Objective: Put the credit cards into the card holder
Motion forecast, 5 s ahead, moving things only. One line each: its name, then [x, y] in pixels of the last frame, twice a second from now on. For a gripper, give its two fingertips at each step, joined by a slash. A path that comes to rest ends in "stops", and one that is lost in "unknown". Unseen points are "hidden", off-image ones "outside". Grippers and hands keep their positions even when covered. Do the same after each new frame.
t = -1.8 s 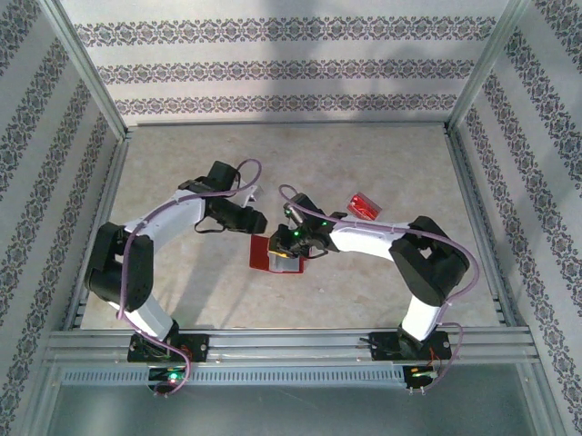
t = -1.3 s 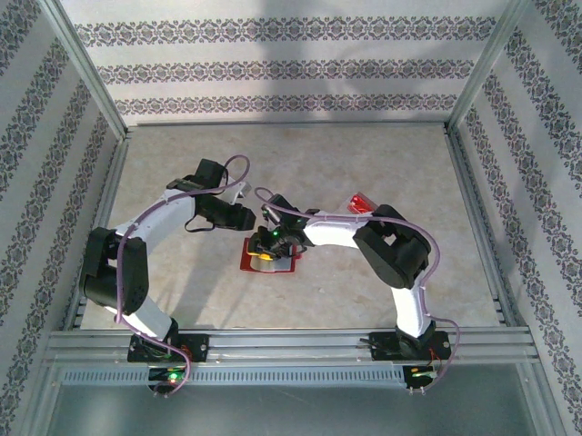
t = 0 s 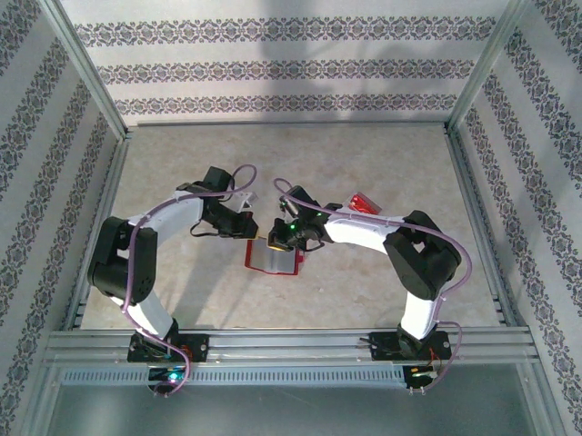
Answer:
robot's left gripper: [258, 237]/[258, 237] [257, 252]/[257, 252] [259, 242]/[263, 243] [290, 197]/[305, 204] [322, 203]/[339, 212] [325, 214]/[340, 222] stops
robot's right gripper: [270, 245]/[271, 245] [289, 255]/[289, 255] [294, 254]/[299, 256] [346, 196]/[362, 199] [357, 199]/[375, 195] [363, 197]/[379, 193] [363, 204]/[378, 201] [365, 203]/[378, 200] [367, 203]/[376, 200] [370, 202]/[370, 202] [370, 198]/[370, 198]

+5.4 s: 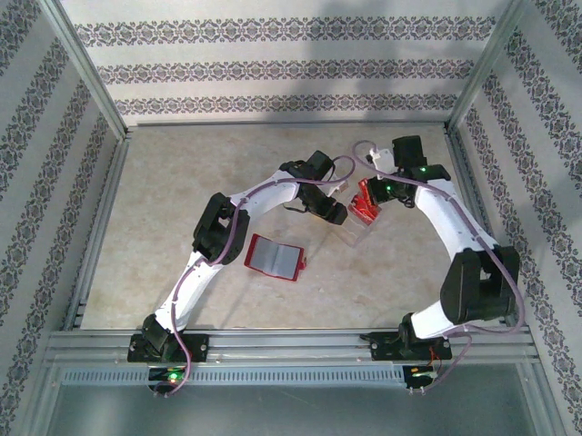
red credit card: [368, 193] [351, 193] [329, 195] [307, 197] [303, 196] [304, 196] [302, 219] [292, 248] [286, 259] [284, 261] [282, 261]
robot's left gripper: [326, 215]/[341, 222] [321, 196]/[338, 205] [275, 198]/[288, 202] [289, 198]/[294, 199] [295, 197]/[295, 197] [296, 197]/[296, 197] [278, 203]/[283, 204] [263, 242]/[265, 243] [261, 250]/[262, 251] stops
robot's right gripper: [371, 190]/[371, 190] [377, 174]/[377, 174] [338, 193]/[338, 193] [313, 198]/[313, 198] [313, 195]/[313, 195] [311, 200]/[312, 201] [310, 217]/[310, 217] [295, 253]/[295, 253] [292, 260]/[292, 260] [288, 259]/[288, 259] [286, 261]/[286, 261]

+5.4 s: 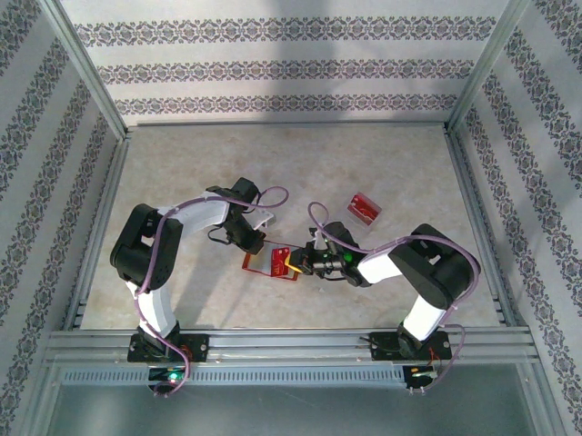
red credit card: [280, 262] [279, 260] [278, 258] [277, 257] [276, 257] [273, 257] [269, 256] [266, 257] [262, 257] stops
robot's left gripper: [258, 252]/[258, 252] [258, 252]/[258, 252] [257, 254]/[258, 254] [255, 248]/[257, 250] [244, 255]/[246, 256] [246, 257]/[247, 258] [246, 257]/[246, 257] [247, 257]/[247, 257] [247, 257]/[247, 257] [252, 259]/[252, 259] [253, 255]/[253, 255]
robot's right gripper: [286, 262]/[286, 262] [286, 261]/[286, 261] [284, 260]/[284, 260] [282, 259]/[282, 259] [282, 260]/[282, 260] [279, 259]/[279, 259] [276, 258]/[278, 260] [273, 260]/[273, 260] [270, 260]/[270, 260] stops

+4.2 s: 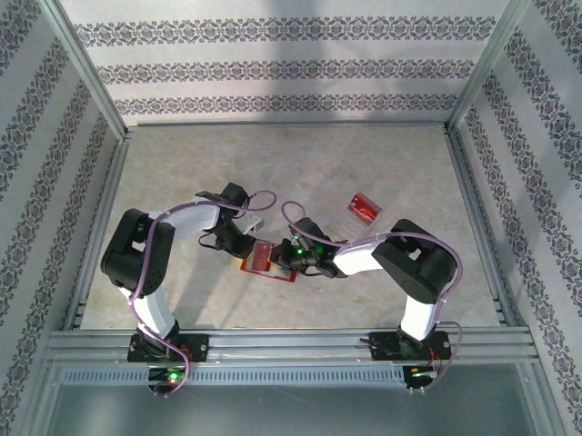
robot's left gripper: [247, 257]/[248, 257] [252, 259]/[252, 259] [250, 250]/[250, 250] [250, 253]/[250, 253] [250, 252]/[250, 253] [266, 246]/[270, 248] [274, 262]/[284, 269] [276, 265]/[281, 269] [278, 267]/[278, 268] [277, 267]/[280, 269] [277, 264]/[284, 269]
robot's right gripper: [270, 259]/[270, 259] [270, 258]/[270, 258] [268, 258]/[270, 260] [269, 259]/[273, 261] [271, 260]/[275, 262] [282, 256]/[284, 257] [294, 265]/[295, 265] [297, 265]/[298, 265] [297, 262]/[300, 264] [295, 272]/[298, 273] [297, 273]/[298, 274]

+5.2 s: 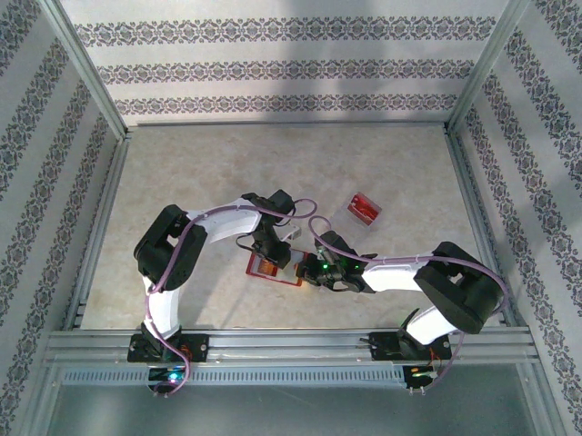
robot's left gripper: [278, 265]/[283, 268] [278, 266]/[279, 267] [279, 266]/[279, 266] [278, 266]/[279, 266] [278, 266]/[279, 266] [275, 258]/[279, 260] [246, 228]/[256, 230] [241, 231]/[250, 232] [256, 244]/[259, 244] [258, 253]/[260, 253] [258, 244]/[260, 245]
robot's right gripper: [297, 273]/[298, 274] [296, 269]/[300, 271] [294, 269]/[298, 271] [295, 272]/[300, 275] [292, 271]/[296, 274] [285, 265]/[289, 268] [269, 258]/[274, 262] [254, 262]/[260, 265] [250, 262]/[259, 266] [250, 261]/[259, 265] [286, 236]/[296, 239]

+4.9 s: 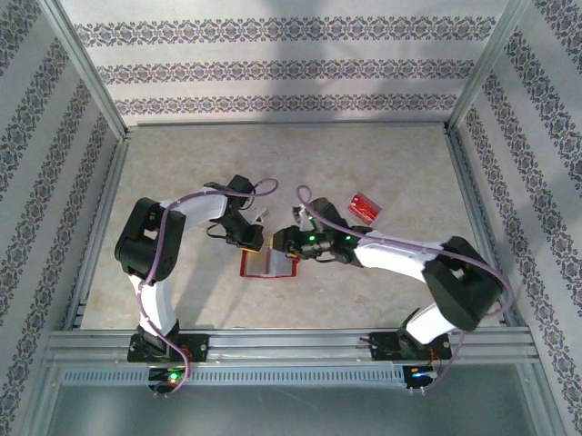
red credit card: [364, 209] hidden [364, 209] [364, 209] [364, 209] [364, 209] [364, 207] [365, 205] [366, 204] [367, 200] [368, 192]
robot's left gripper: [258, 251]/[259, 251] [270, 208]/[280, 213] [312, 193]/[327, 203] [325, 208]/[340, 217] [330, 215]/[343, 224] [330, 215]/[343, 224] [330, 215]/[343, 224] [330, 215]/[343, 224] [330, 215]/[343, 224] [330, 214]/[343, 224] [328, 196]/[343, 208]
robot's right gripper: [271, 245]/[280, 248] [335, 207]/[350, 207] [364, 200]/[379, 197] [362, 200]/[378, 196] [364, 204]/[379, 200] [365, 205]/[380, 201] [368, 204]/[381, 201] [369, 203]/[378, 201] [370, 204]/[371, 203] [371, 200]/[371, 200] [373, 187]/[373, 187]

